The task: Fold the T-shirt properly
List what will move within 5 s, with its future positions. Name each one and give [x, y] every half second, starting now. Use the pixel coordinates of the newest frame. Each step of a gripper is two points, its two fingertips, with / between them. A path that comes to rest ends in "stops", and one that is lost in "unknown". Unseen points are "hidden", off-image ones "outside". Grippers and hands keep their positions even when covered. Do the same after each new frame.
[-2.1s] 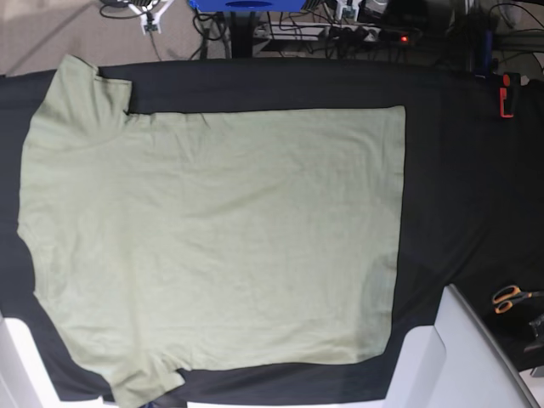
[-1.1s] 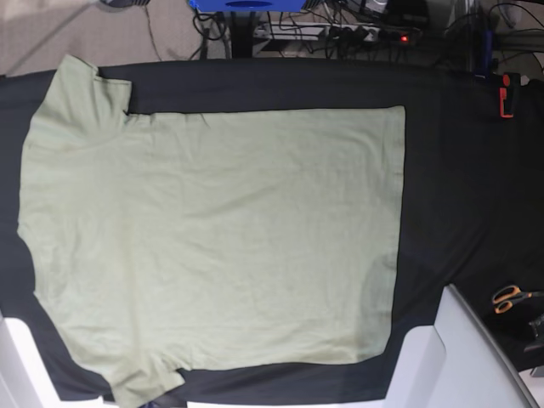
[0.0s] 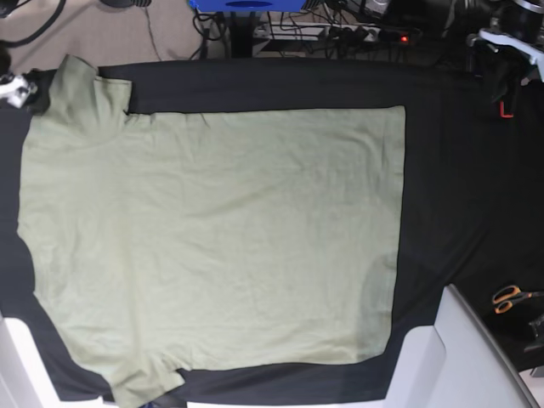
light green T-shirt: [206, 235] [206, 235] [206, 235] [206, 235] [206, 235] [206, 235] [206, 235] [206, 235] [206, 238] [207, 246] [207, 259]
robot's left gripper: [500, 97]/[492, 97] [517, 84]/[509, 85] [515, 86]/[508, 88] [490, 86]/[483, 89] [436, 103]/[429, 106] [421, 107]/[405, 115] [393, 121]/[379, 129] [382, 122]/[381, 123] [389, 130]/[388, 130] [385, 163]/[384, 163] [362, 197]/[362, 198]
robot's right gripper: [37, 115]/[14, 100] [58, 115]/[37, 99] [81, 102]/[64, 94] [79, 92]/[79, 92] [79, 93]/[79, 92] [78, 93]/[78, 93] [77, 93]/[77, 92] [87, 100]/[87, 100] [69, 132]/[68, 132] [54, 185]/[53, 185] [54, 211]/[54, 211]

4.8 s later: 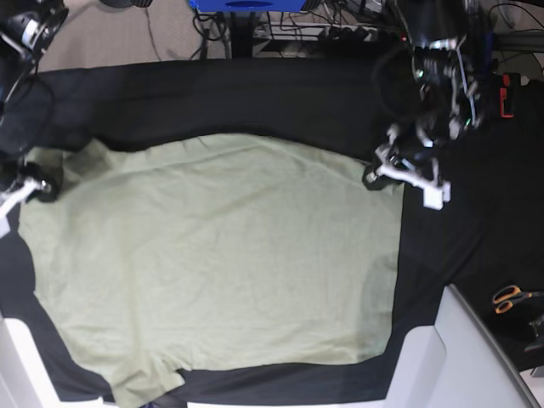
light green T-shirt: [207, 255] [207, 264] [211, 275] [210, 277] [210, 283] stops
robot's left gripper: [370, 186]/[370, 186] [362, 212]/[361, 212] [361, 229]/[361, 230] [369, 240]/[369, 240] [365, 262]/[365, 262] [371, 268]/[371, 268] [377, 277]/[377, 278] [378, 277]/[376, 279] [438, 269]/[407, 292] [425, 179]/[392, 196] [422, 177]/[390, 195]
robot's right gripper: [52, 201]/[52, 201] [58, 227]/[58, 227] [53, 259]/[52, 259] [67, 276]/[66, 276] [63, 288]/[62, 288] [57, 293]/[57, 293] [57, 294]/[57, 294] [54, 297]/[42, 282] [10, 280]/outside [23, 211]/[28, 177] [36, 234]/[41, 207]

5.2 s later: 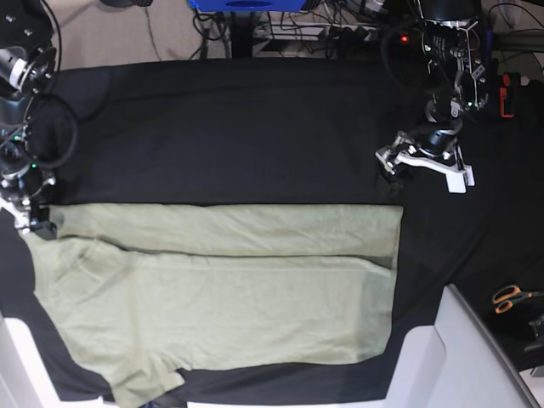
light green T-shirt: [210, 286] [210, 286] [210, 286] [210, 286] [216, 279] [220, 245] [219, 201] [221, 179] [223, 172] stops
robot's left gripper: [415, 177]/[383, 196] [414, 184]/[386, 208] [410, 201]/[389, 231] [390, 222]/[373, 253] [380, 220]/[379, 221] [397, 177]/[397, 178] [406, 122]/[406, 123] [408, 99]/[407, 99] [415, 83]/[407, 88] [478, 68]/[455, 92] [451, 93]/[451, 93]
robot's right gripper: [47, 235]/[49, 213] [49, 224]/[49, 223] [50, 224]/[50, 223] [50, 224]/[50, 223] [51, 222]/[51, 221] [38, 187]/[38, 186] [35, 125]/[35, 125] [36, 106]/[36, 105] [38, 112]/[36, 90] [16, 113]/[15, 90] [48, 119]/[44, 118]

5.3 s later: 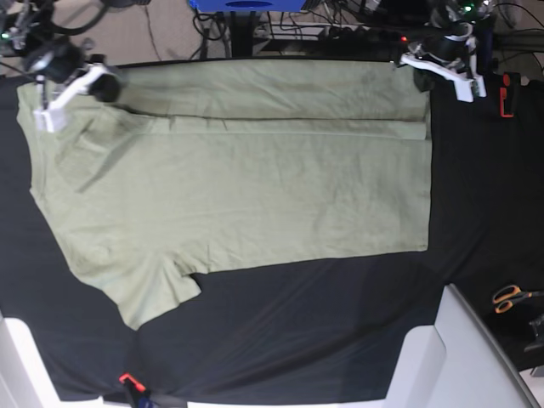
robot's left gripper: [423, 87]/[423, 87] [423, 98]/[423, 98] [418, 113]/[418, 113] [415, 132]/[415, 132] [410, 156]/[410, 156] [425, 162]/[425, 162] [422, 152]/[422, 152] [421, 144]/[421, 144] [439, 155]/[439, 155] [446, 148]/[446, 148] [447, 150]/[447, 150]
robot's right gripper: [111, 103]/[111, 103] [135, 106]/[135, 106] [138, 118]/[137, 118] [133, 132]/[133, 132] [129, 161]/[128, 161] [99, 166]/[99, 166] [122, 125]/[122, 125] [115, 152]/[115, 152] [72, 281]/[64, 279] [86, 252]/[51, 246] [80, 250]/[79, 249]

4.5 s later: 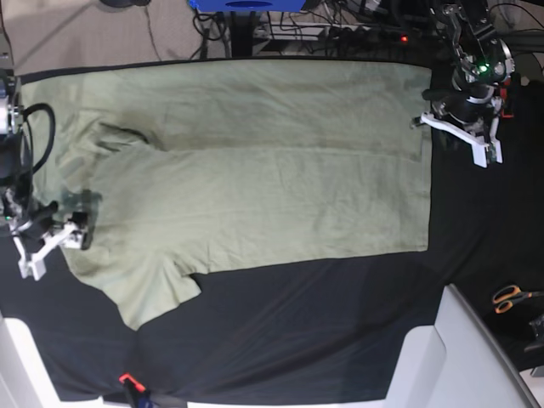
light green T-shirt: [222, 172] [222, 172] [222, 172] [221, 166] [220, 162] stops
robot's left gripper: [446, 148]/[446, 148] [447, 150]/[447, 150] [447, 150]/[447, 150] [447, 151]/[447, 151] [447, 153]/[447, 153] [451, 155]/[451, 155] [451, 152]/[451, 152] [453, 152]/[453, 152] [447, 161]/[447, 161] [441, 180]/[417, 191] [419, 195]/[393, 204]
robot's right gripper: [86, 252]/[51, 246] [80, 250]/[79, 249] [78, 245]/[77, 244] [56, 228]/[55, 228] [76, 204]/[53, 202] [68, 272]/[39, 270] [81, 249]/[53, 247] [75, 226]/[54, 225] [66, 223]/[65, 223] [64, 226]/[63, 225] [73, 234]/[72, 234]

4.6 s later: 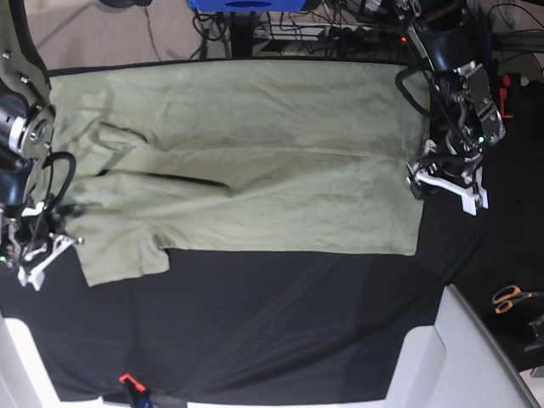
light green T-shirt: [219, 162] [219, 160] [219, 158] [219, 157] [219, 156] [218, 156] [218, 156] [218, 156] [218, 156] [225, 164] [229, 173]
robot's left gripper: [440, 179]/[415, 190] [415, 200]/[389, 209] [408, 201]/[407, 201] [424, 170]/[423, 170] [460, 178]/[425, 192] [449, 198]/[417, 216] [430, 220]/[398, 237] [425, 211]/[421, 215] [426, 216]/[425, 217] [433, 256]/[431, 257] [445, 274]/[444, 275]
robot's right gripper: [61, 232]/[60, 231] [73, 234]/[71, 234] [73, 229]/[72, 229] [75, 225]/[74, 225] [75, 223]/[74, 223] [74, 223]/[73, 222] [74, 223]/[73, 223] [74, 223]/[73, 223] [68, 234]/[67, 234] [57, 260]/[56, 260] [52, 280]/[51, 280]

